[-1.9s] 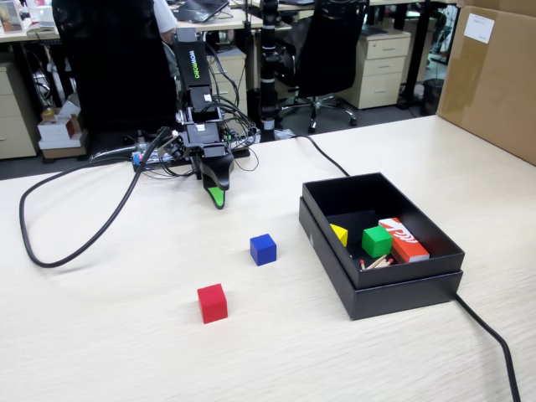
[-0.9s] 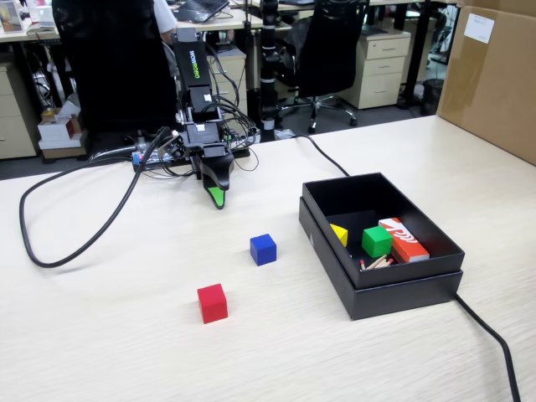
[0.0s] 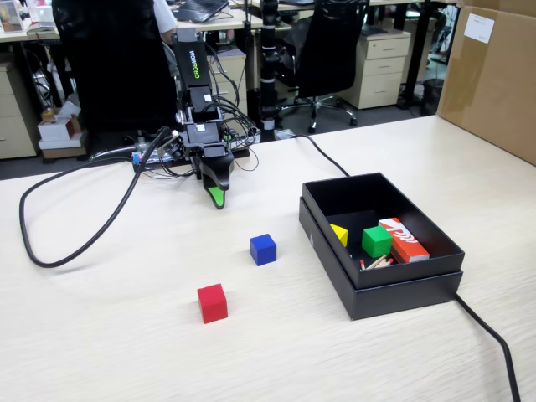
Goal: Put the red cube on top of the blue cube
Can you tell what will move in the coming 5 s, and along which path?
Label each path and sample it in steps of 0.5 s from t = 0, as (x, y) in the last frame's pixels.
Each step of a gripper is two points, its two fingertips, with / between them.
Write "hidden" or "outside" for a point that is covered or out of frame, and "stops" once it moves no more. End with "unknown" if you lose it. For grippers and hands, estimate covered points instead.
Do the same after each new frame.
red cube: (213, 303) (213, 303) (213, 303) (213, 303) (213, 303) (213, 303) (213, 303) (213, 303) (213, 303) (214, 296) (220, 262)
black robot gripper: (225, 189)/(220, 209) (225, 189)/(220, 209) (221, 177)/(217, 198) (211, 208)/(207, 221) (207, 250)/(203, 251) (208, 280)/(205, 273) (209, 310)/(207, 294) (214, 312)/(210, 296) (215, 312)/(212, 297) (216, 304)/(213, 290) (222, 267)/(218, 256)

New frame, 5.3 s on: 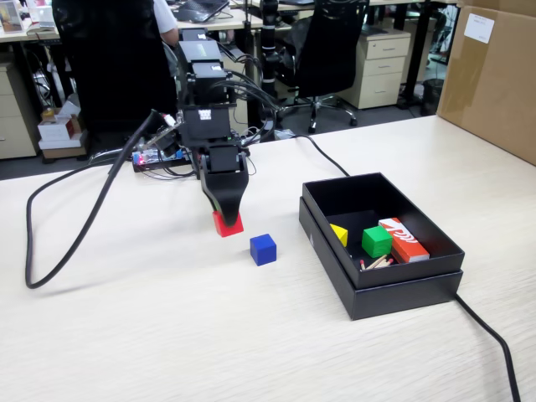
red cube: (228, 220) (254, 202) (258, 215) (259, 220) (259, 224) (260, 227) (262, 230) stops
black robot gripper: (229, 225)/(225, 217) (256, 207)/(250, 199) (261, 220)/(255, 212) (261, 225)/(255, 217) (261, 229)/(256, 220) (263, 230)/(257, 222) (266, 229)/(257, 223) (268, 229)/(258, 223) (257, 220)/(248, 218) (242, 209)/(236, 212) (228, 198)/(224, 205)

